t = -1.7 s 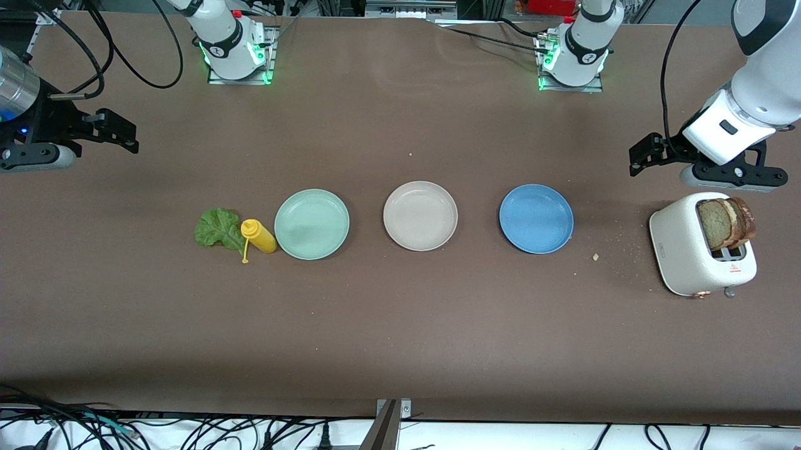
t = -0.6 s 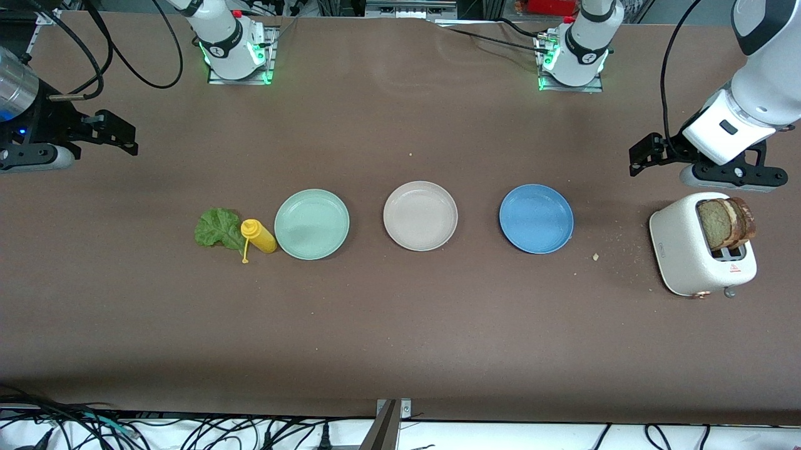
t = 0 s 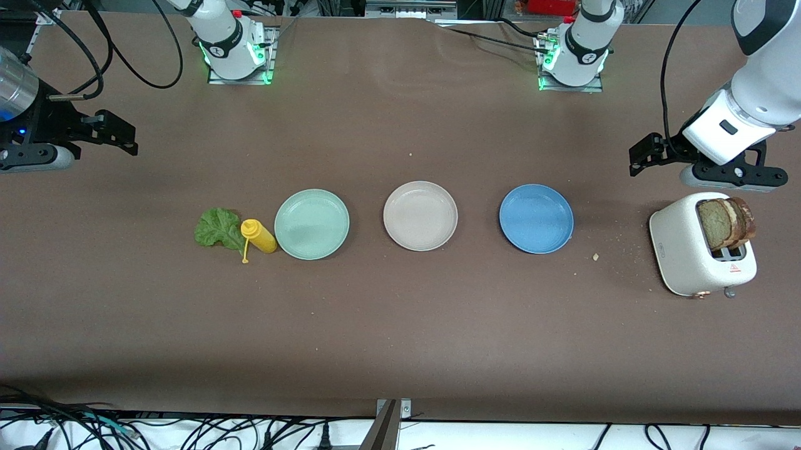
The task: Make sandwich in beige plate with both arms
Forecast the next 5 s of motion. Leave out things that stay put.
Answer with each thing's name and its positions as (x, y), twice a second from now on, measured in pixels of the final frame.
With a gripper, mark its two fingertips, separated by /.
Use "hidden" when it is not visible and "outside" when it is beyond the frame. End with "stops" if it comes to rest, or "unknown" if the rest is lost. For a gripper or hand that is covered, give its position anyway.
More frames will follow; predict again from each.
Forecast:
robot's left gripper: (633, 171)/(681, 176) (633, 171)/(681, 176) (633, 171)/(681, 176) (644, 185)/(692, 187) (701, 211)/(747, 207) (712, 228)/(755, 225) (706, 229)/(746, 225) (697, 226)/(736, 223) (703, 222)/(716, 221) (718, 219)/(723, 218) (717, 205)/(721, 205)

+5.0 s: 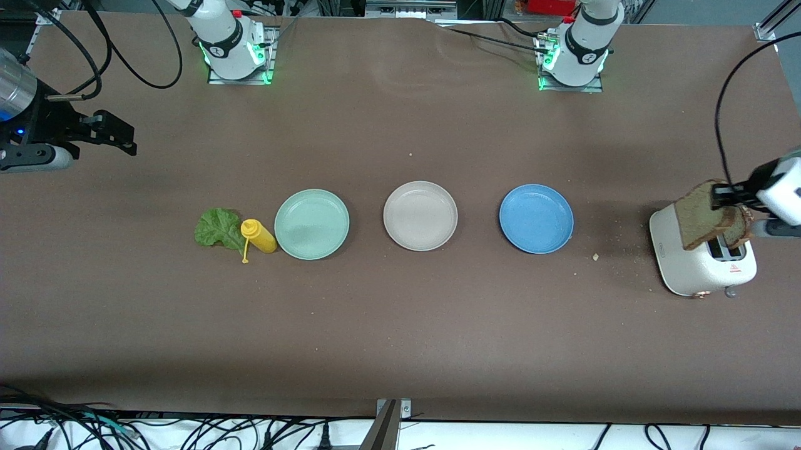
bread slice: (702, 215) (579, 203) (470, 208) (450, 209) (433, 210) (418, 210) (421, 213) stops
robot's left gripper: (712, 204)/(716, 204) (591, 192)/(594, 194) (482, 202)/(485, 203) (437, 214)/(439, 215) (424, 203)/(426, 204) (423, 202)/(439, 212) (444, 210)/(465, 225) (469, 215)/(494, 237) (531, 218)/(567, 237) (582, 202)/(628, 214) (624, 181)/(672, 188)
robot's right gripper: (80, 154)/(132, 151) (79, 154)/(132, 151) (79, 154)/(132, 151) (76, 154)/(129, 151) (76, 155)/(128, 152) (68, 158)/(118, 157) (61, 160)/(110, 160) (82, 175)/(130, 173) (120, 185)/(166, 178) (129, 228)/(168, 206) (172, 256)/(200, 225)

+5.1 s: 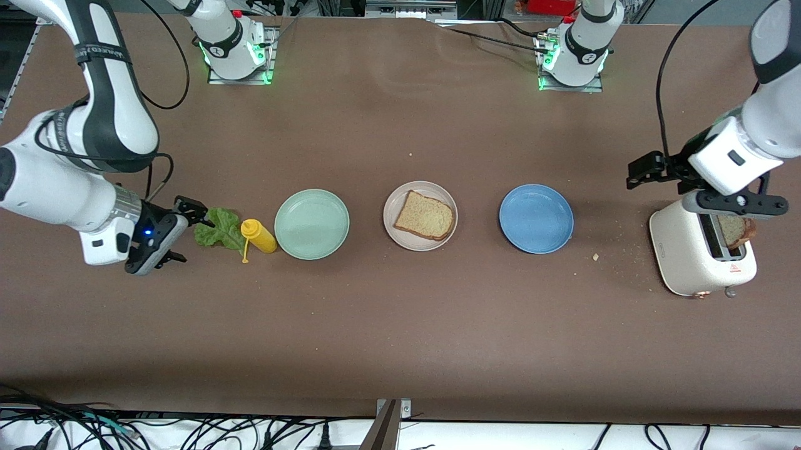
robot's left gripper: (631, 183)/(678, 188) (637, 168)/(685, 172) stops
robot's right gripper: (183, 257)/(210, 226) (196, 257)/(216, 222) (208, 241)/(217, 206) (238, 225)/(241, 191) (235, 230)/(240, 197) (246, 241)/(251, 209) (263, 250)/(269, 218) (266, 250)/(272, 220) (267, 250)/(273, 221) (271, 247)/(274, 232) (256, 248)/(257, 239)

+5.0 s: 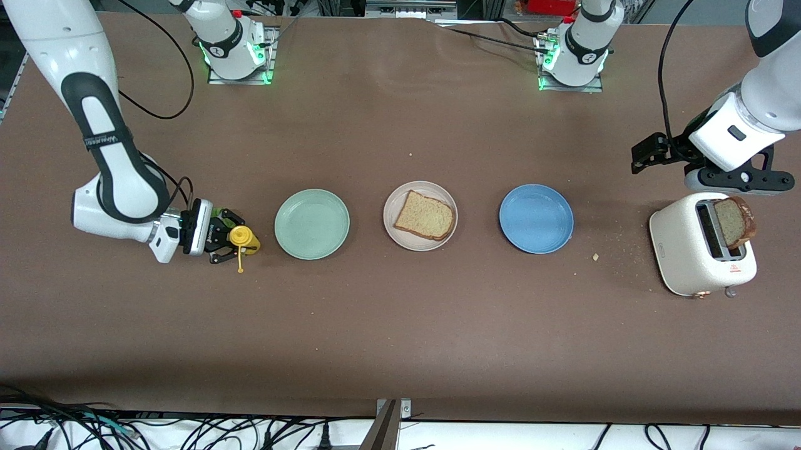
yellow mustard bottle: (244, 240) (269, 225) (311, 208) (353, 191) (368, 192) (373, 201) (357, 210) (341, 220) (314, 228) (264, 233) (246, 238)
robot's right gripper: (254, 247)/(256, 238) (268, 229)/(271, 221) (319, 202)/(322, 195) (347, 189)/(350, 183) (350, 205)/(352, 200) (356, 206)/(358, 201) (352, 211)/(354, 205) (322, 224)/(326, 217) (295, 231)/(297, 222) (261, 239)/(261, 231) (255, 245)/(253, 237)

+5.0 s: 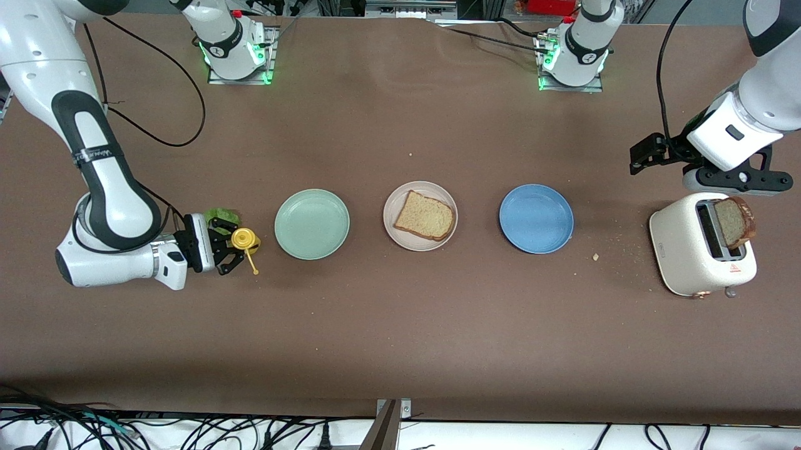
robot's right gripper: (256, 245)/(254, 237) (259, 234)/(257, 227) (264, 232)/(262, 225) (268, 233)/(266, 226) (265, 235)/(263, 229) (263, 248)/(257, 223) (223, 260)/(217, 227) (199, 257)/(196, 224) (218, 255)/(218, 223) (218, 248)/(218, 235) (203, 227)/(203, 225)

